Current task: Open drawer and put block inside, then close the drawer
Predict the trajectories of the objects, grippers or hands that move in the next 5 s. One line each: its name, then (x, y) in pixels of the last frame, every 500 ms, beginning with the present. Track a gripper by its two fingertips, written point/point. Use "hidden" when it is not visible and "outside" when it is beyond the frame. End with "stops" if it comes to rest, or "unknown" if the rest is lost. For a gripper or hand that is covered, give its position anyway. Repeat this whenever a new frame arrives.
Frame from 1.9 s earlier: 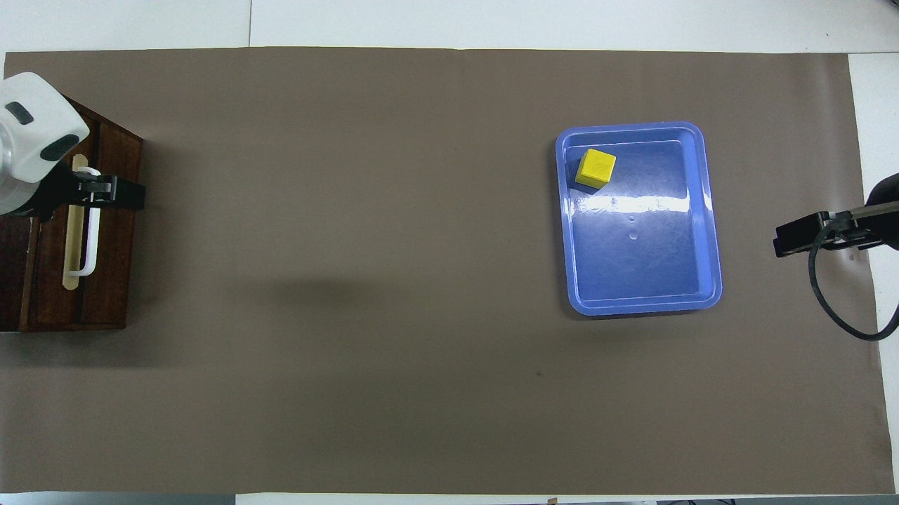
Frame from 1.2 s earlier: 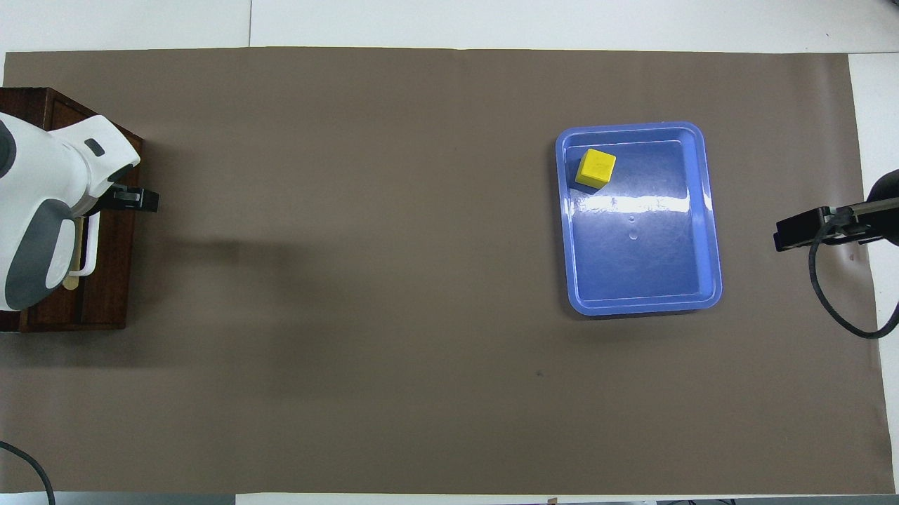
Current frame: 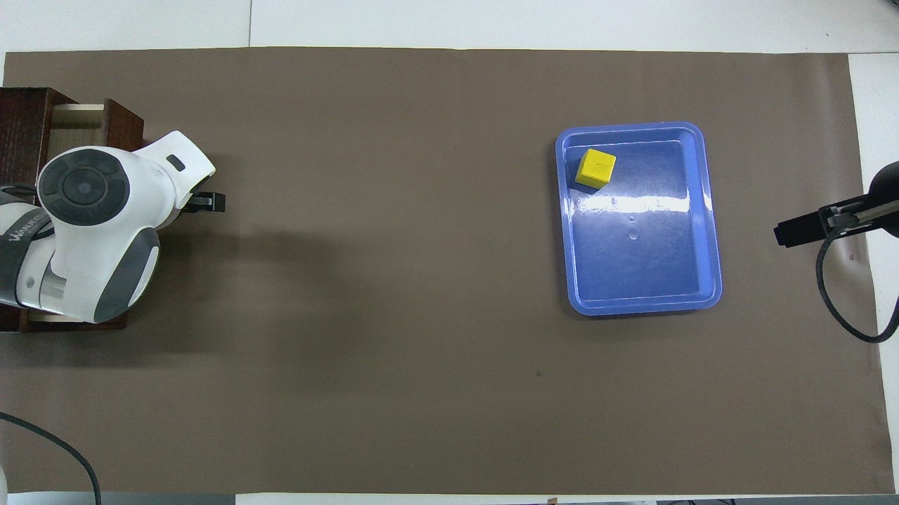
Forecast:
wooden drawer with white handle: (80, 215) (99, 213) (114, 213) stops
robot's left gripper: (205, 203)/(144, 200) (241, 202)/(182, 204) (267, 197)/(211, 201) (266, 184)/(207, 191) (254, 158)/(191, 181) (230, 177)/(172, 233) (205, 169)/(183, 234) (214, 175)/(201, 240) (216, 172)/(216, 236) stops
robot's right gripper: (856, 217)/(783, 235) (793, 201)/(747, 247) (700, 178)/(685, 233) (634, 166)/(626, 220) (615, 139)/(609, 192) (609, 136)/(601, 186) (609, 141)/(600, 189) (611, 148)/(600, 195) (609, 148)/(597, 195) (601, 150)/(591, 186) (599, 155)/(592, 183)

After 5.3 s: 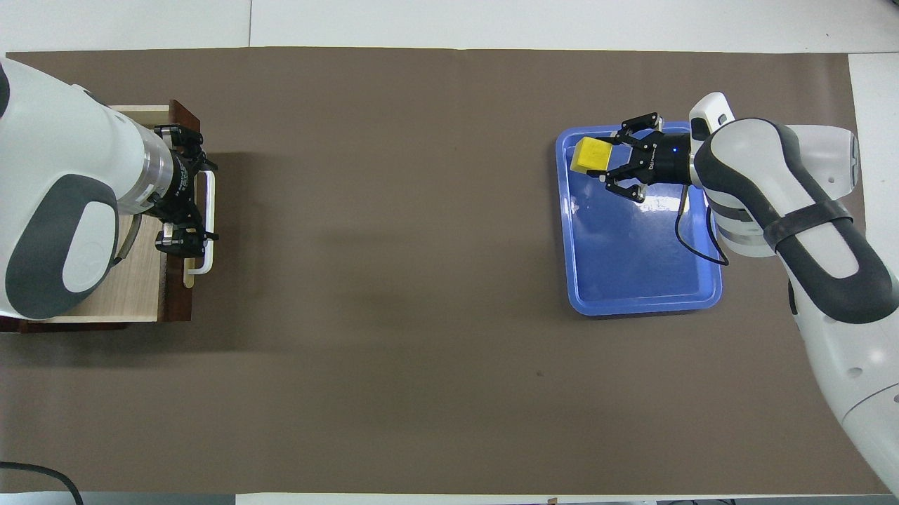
yellow block: (591, 156) (544, 150) (437, 175) (357, 212) (337, 223) (336, 222) (336, 223) (336, 223) (335, 226) (278, 211) (153, 196)
robot's left gripper: (210, 172)/(212, 235) (208, 171)/(210, 235) (206, 170)/(208, 234) (240, 178)/(241, 241) (259, 183)/(260, 245) (314, 197)/(315, 258) (324, 198)/(325, 259) (325, 208)/(325, 249) (325, 208)/(325, 249) (281, 193)/(283, 229) (138, 174)/(135, 213)
robot's right gripper: (596, 142)/(588, 171) (551, 130)/(546, 162) (424, 163)/(420, 199) (355, 198)/(350, 234) (343, 204)/(338, 240) (343, 203)/(338, 239) (334, 206)/(329, 243) (336, 206)/(331, 242) (339, 198)/(333, 242) (342, 181)/(332, 245) (343, 181)/(332, 245)

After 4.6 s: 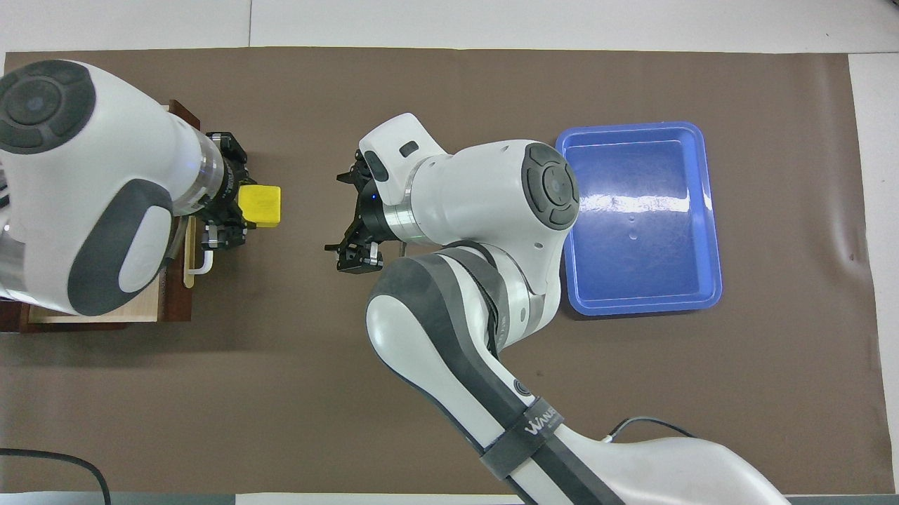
yellow block: (260, 206) (122, 193) (114, 212) (120, 232) (131, 244) (131, 244) (130, 244) (85, 244) hidden hidden hidden
wooden drawer with white handle: (114, 213) (114, 213) (114, 213) (114, 213) (114, 213) (114, 213) (112, 214) (91, 215) (69, 215) (59, 215) (59, 215)
robot's left gripper: (252, 188)/(252, 225) (110, 172)/(106, 211) (68, 187)/(65, 224) (111, 218)/(107, 252) (89, 181)/(85, 245) (198, 175)/(193, 236) (186, 181)/(182, 238) (148, 176)/(146, 234) (77, 178)/(76, 236) (47, 158)/(39, 221) (101, 184)/(47, 235)
robot's right gripper: (342, 180)/(331, 244) (349, 180)/(335, 243) (456, 145)/(424, 197) (618, 127)/(577, 168) (775, 165)/(715, 193) (872, 223)/(791, 232) (866, 229)/(788, 233) (858, 230)/(782, 233) (860, 228)/(784, 231) stops

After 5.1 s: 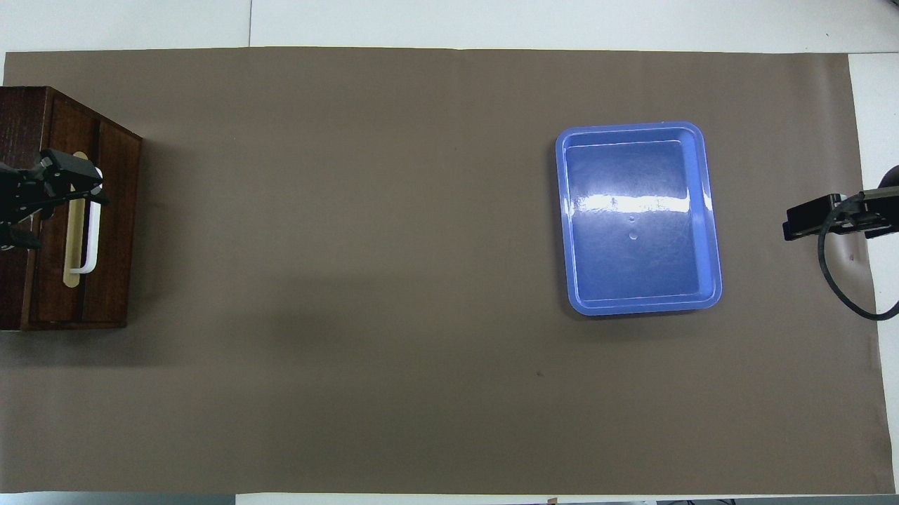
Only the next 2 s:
robot's left gripper: (101, 199)/(38, 241) (125, 221)/(55, 242) (134, 233)/(63, 238) (124, 236)/(51, 239) unknown

